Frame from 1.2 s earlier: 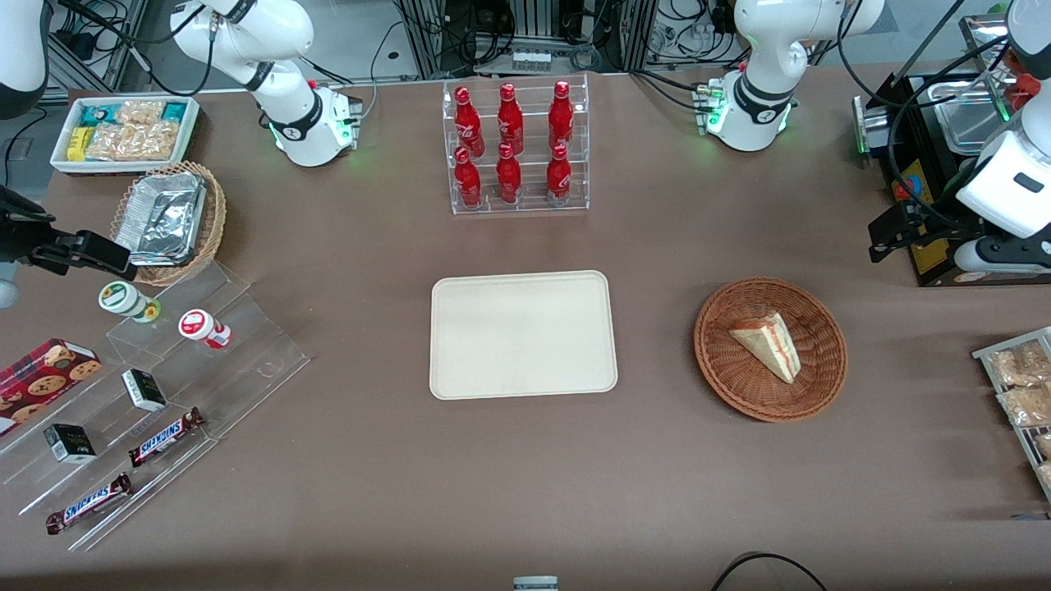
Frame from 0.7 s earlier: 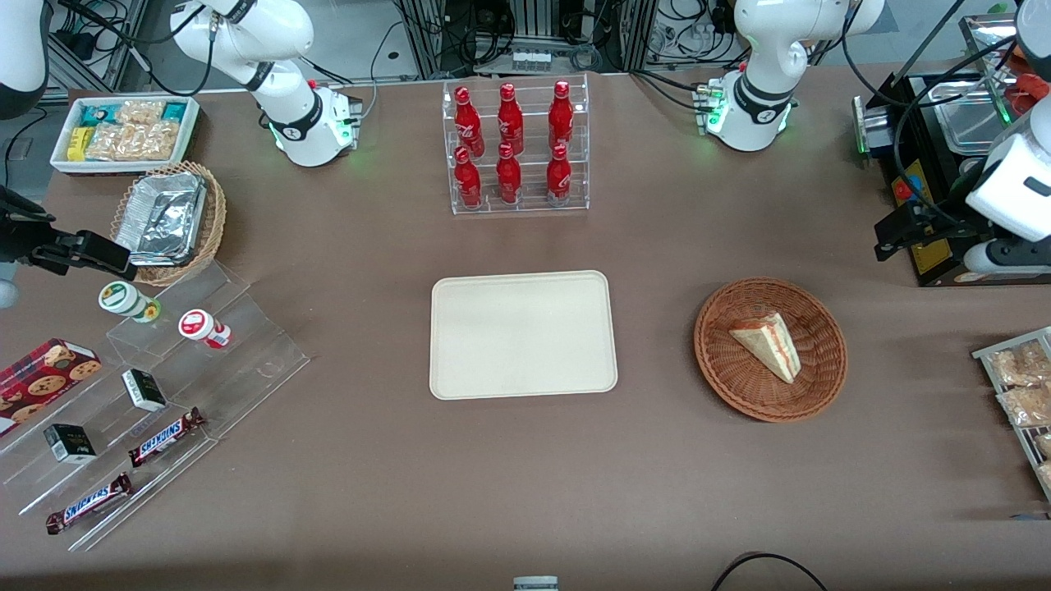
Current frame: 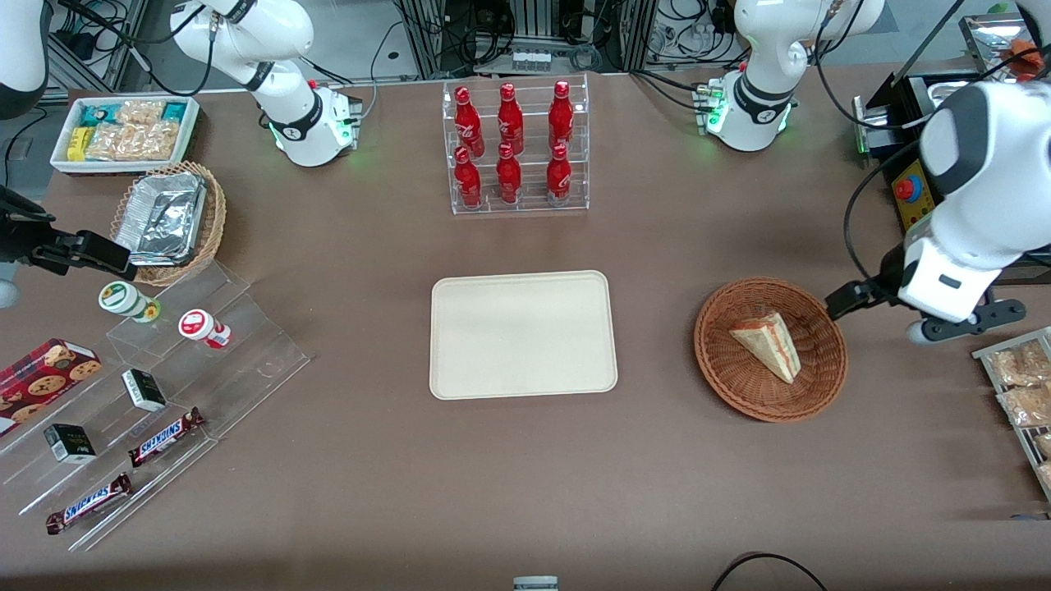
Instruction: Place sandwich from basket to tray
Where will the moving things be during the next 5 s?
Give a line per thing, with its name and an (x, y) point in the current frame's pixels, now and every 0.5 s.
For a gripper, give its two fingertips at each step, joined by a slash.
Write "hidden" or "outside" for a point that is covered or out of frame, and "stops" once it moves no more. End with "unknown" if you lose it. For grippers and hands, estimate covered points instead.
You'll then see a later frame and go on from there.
triangular sandwich: (768, 345) (768, 345) (768, 345) (768, 345) (768, 345) (769, 346) (772, 334) (680, 337) (581, 339) (531, 336) (520, 333)
gripper: (833, 315)/(886, 301) (787, 340)/(826, 317) (763, 344)/(799, 320) (756, 342)/(790, 318) (749, 343)/(782, 320) (758, 338)/(772, 329) (773, 316)/(781, 311) (663, 311)/(673, 309) (572, 314)/(582, 313) (526, 316)/(535, 317) (521, 316)/(528, 317)

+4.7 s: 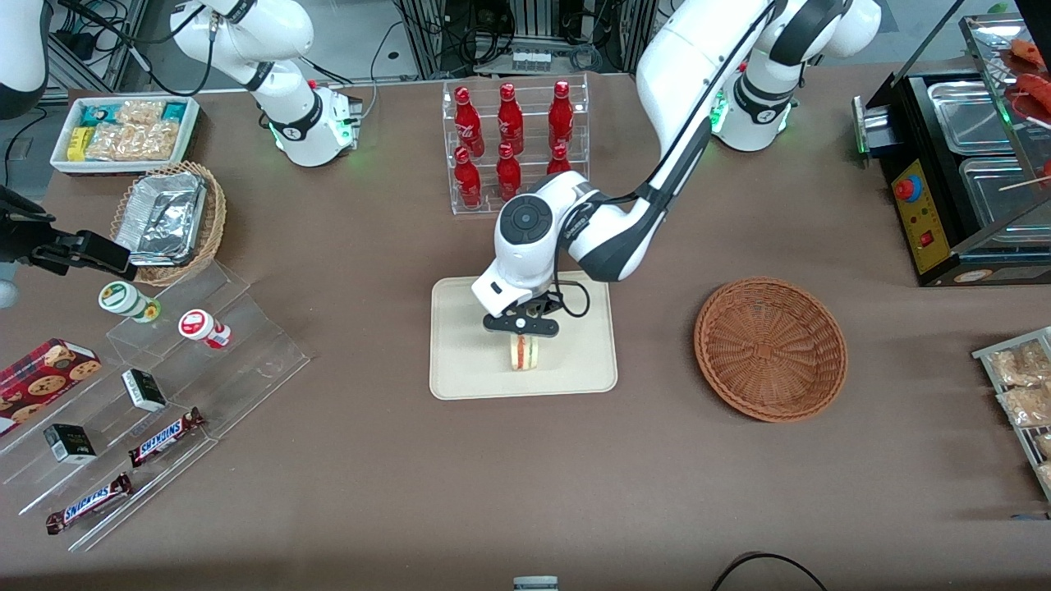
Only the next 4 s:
gripper: (521, 316)/(530, 316) (518, 316)/(525, 317) (504, 314)/(533, 316) (494, 320)/(542, 322) (579, 320)/(636, 312) (720, 285)/(785, 278) (829, 257)/(895, 253) (857, 228)/(922, 225) (880, 247)/(946, 242)

